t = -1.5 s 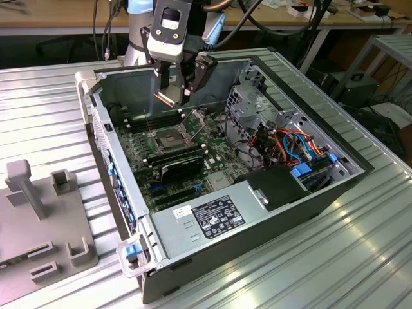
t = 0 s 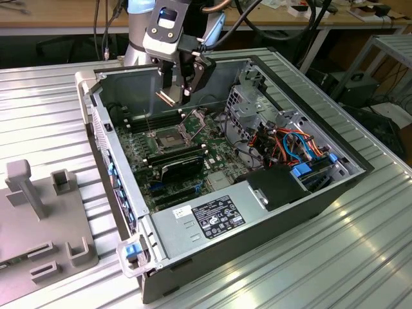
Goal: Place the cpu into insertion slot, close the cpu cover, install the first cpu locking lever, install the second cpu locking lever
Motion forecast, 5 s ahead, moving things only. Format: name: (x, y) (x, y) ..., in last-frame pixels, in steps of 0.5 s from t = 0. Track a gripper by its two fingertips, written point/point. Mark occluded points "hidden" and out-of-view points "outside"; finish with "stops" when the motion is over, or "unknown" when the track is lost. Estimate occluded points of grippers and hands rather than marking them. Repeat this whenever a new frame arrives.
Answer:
gripper: (184, 107)/(168, 94) (184, 107)/(169, 94) (183, 109)/(170, 95) (184, 109)/(171, 95) (184, 109)/(171, 95) (184, 109)/(171, 95) (183, 109)/(171, 95) (183, 109)/(172, 95) (183, 110)/(172, 96) (184, 112)/(174, 98) (184, 113)/(175, 99)

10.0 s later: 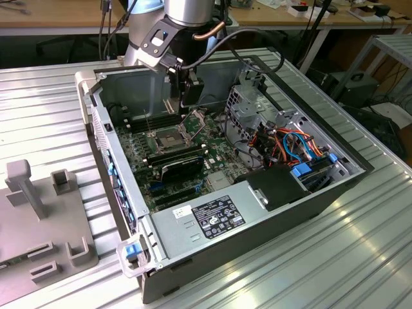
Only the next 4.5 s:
square silver cpu: (178, 105) (178, 107) (178, 108) (178, 108) (178, 108) (177, 112) (176, 116) (175, 119) stops
gripper: (183, 117)/(176, 104) (184, 119)/(176, 106) (184, 119)/(176, 106) (184, 119)/(176, 106) (184, 119)/(176, 106) (182, 125)/(175, 112) (181, 128)/(174, 114) (181, 130)/(173, 117) stops

